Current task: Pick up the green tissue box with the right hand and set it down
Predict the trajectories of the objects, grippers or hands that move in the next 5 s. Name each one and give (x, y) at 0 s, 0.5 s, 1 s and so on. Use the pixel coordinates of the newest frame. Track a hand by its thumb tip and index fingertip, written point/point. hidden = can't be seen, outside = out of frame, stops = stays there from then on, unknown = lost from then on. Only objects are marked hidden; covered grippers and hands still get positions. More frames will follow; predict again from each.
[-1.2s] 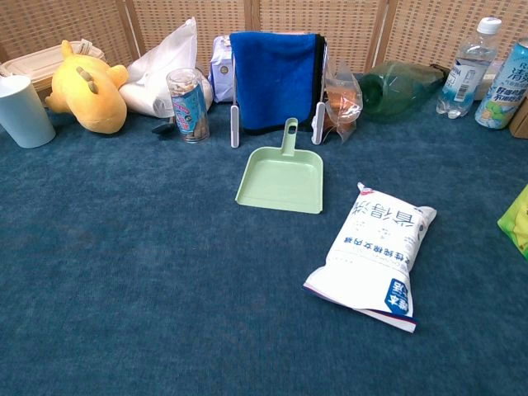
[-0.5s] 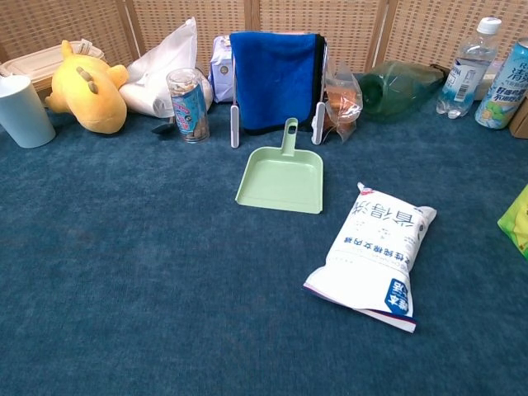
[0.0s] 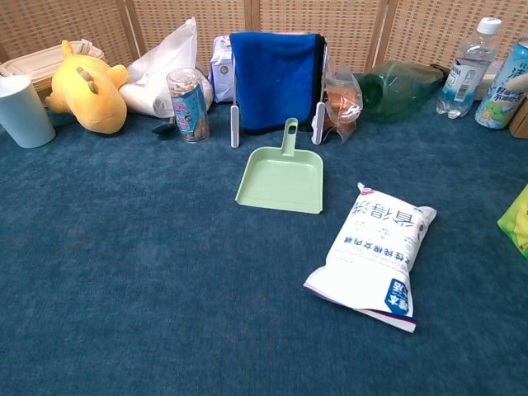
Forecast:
green tissue box: (518, 221) (518, 221) (515, 218) (503, 196) (487, 175) (485, 179) (492, 183) (497, 186) stops
right robot hand: (526, 146)/(507, 86) (526, 179)/(506, 118) (526, 194)/(514, 153) (526, 178)/(501, 148) (516, 158)/(482, 129) (521, 157)/(489, 127) outside (526, 165)/(524, 104) (526, 163)/(518, 98) (526, 176)/(480, 117) (525, 191)/(451, 135)

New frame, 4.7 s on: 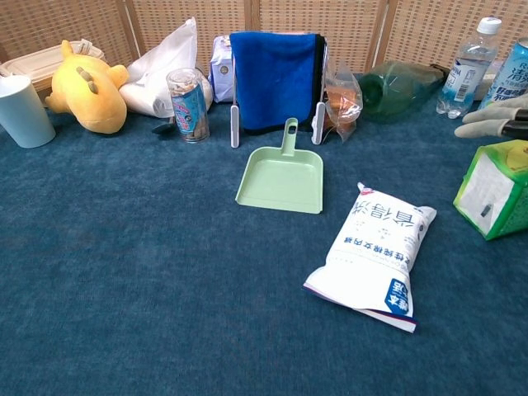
green tissue box: (499, 187) (499, 186) (493, 180) (481, 158) (481, 158) (494, 168) (507, 183) (511, 200) (514, 212) (515, 223) (516, 225)
right robot hand: (526, 186)/(457, 132) (522, 195)/(447, 137) (513, 177)/(479, 165) (511, 139)/(474, 121) (522, 115)/(492, 93) (526, 125)/(510, 104) outside outside outside outside outside

